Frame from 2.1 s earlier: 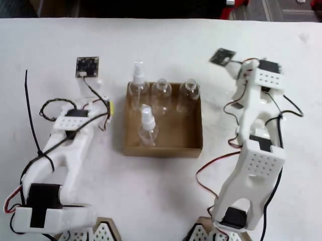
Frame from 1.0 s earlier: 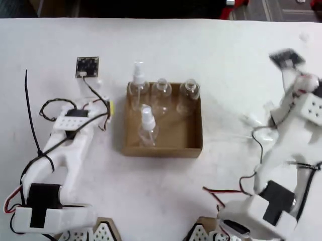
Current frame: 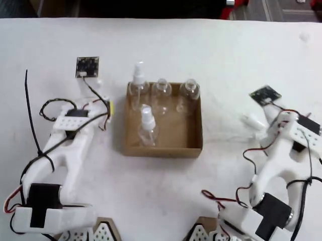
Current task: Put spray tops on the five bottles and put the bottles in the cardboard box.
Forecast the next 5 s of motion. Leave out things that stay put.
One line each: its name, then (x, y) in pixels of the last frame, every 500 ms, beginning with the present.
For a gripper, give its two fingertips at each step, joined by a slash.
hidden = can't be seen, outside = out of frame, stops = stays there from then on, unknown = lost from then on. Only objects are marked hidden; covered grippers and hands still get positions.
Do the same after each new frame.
clear plastic bottle: hidden hidden hidden hidden hidden hidden (218, 109) (195, 114) (187, 125) (186, 130) (186, 134)
right gripper: (263, 150)/(274, 141) (258, 150)/(270, 141) (256, 151)/(266, 143) (254, 142)/(264, 135) (250, 126)/(261, 119) (239, 102)/(253, 97) (218, 91)/(231, 89) (198, 94)/(209, 93) (186, 107)/(197, 105) (181, 113)/(191, 111) (178, 118)/(190, 115)

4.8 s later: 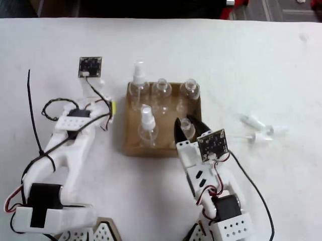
right gripper: (178, 117)/(188, 115) (179, 118)/(193, 114) (180, 117)/(209, 108) (208, 109)/(242, 107) (264, 105)/(290, 122) (248, 102)/(275, 116) (240, 99)/(266, 111) (246, 95)/(267, 109) (250, 99)/(270, 112) (251, 104)/(270, 115) (251, 104)/(270, 115)

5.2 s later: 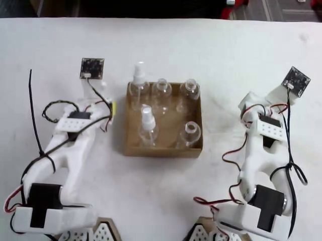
white spray top: (248, 117) (248, 117) (248, 117) (248, 117) (246, 118) (246, 116) (247, 113) (246, 113) (245, 113) (242, 113) (242, 113)
white spray top: (251, 138) (251, 138) (251, 138) (251, 138) (251, 138) (251, 138) (250, 138) (249, 139) (247, 139) (247, 138) (249, 146)
right gripper: (251, 104)/(270, 115) (250, 104)/(269, 115) (250, 104)/(269, 115) (250, 106)/(269, 117) (247, 110)/(264, 122) (247, 113)/(262, 124) (253, 114)/(266, 126) (270, 118)/(278, 131) (276, 120)/(281, 132) (279, 119)/(282, 126) (288, 82)/(293, 89)

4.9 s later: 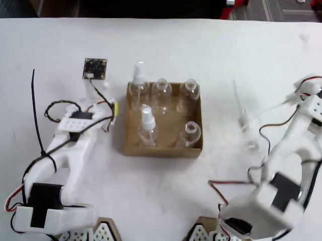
white spray top: (286, 102) (261, 56) (196, 78) (192, 45) (185, 43) (178, 41) (172, 39) (165, 48) (165, 49) (170, 57) (167, 67)
right gripper: (294, 94)/(298, 102) (263, 33)/(274, 37) (194, 43)/(207, 43) (185, 18)/(200, 16) (178, 17)/(193, 14) (170, 17)/(186, 13) (164, 15)/(179, 12) (157, 26)/(169, 22) (159, 28)/(170, 24) (169, 34)/(180, 31) (164, 46)/(174, 44)

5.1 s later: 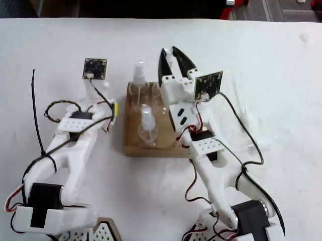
white spray top: (167, 69) (165, 75) (164, 79) (163, 83) stops
right gripper: (163, 48)/(173, 46) (160, 56)/(170, 54) (159, 60)/(169, 57) (162, 56)/(179, 51) (212, 46)/(226, 43) (266, 69)/(271, 70) (262, 105)/(268, 109) (242, 118)/(252, 124) (238, 123)/(251, 131) (252, 124)/(262, 134) (263, 123)/(269, 135)

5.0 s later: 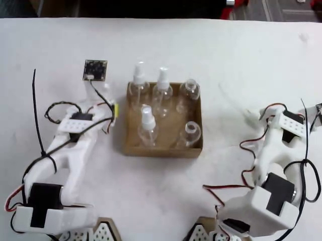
white spray top: (245, 109) (245, 109) (246, 108) (246, 108) (246, 108) (246, 106) (249, 98) stops
right gripper: (263, 123)/(269, 135) (255, 121)/(261, 133) (256, 120)/(261, 133) (259, 123)/(264, 135) (256, 124)/(261, 136) (253, 120)/(259, 132) (256, 118)/(262, 130) (260, 116)/(266, 128) (269, 104)/(274, 117) (269, 96)/(273, 109) (262, 95)/(265, 106)

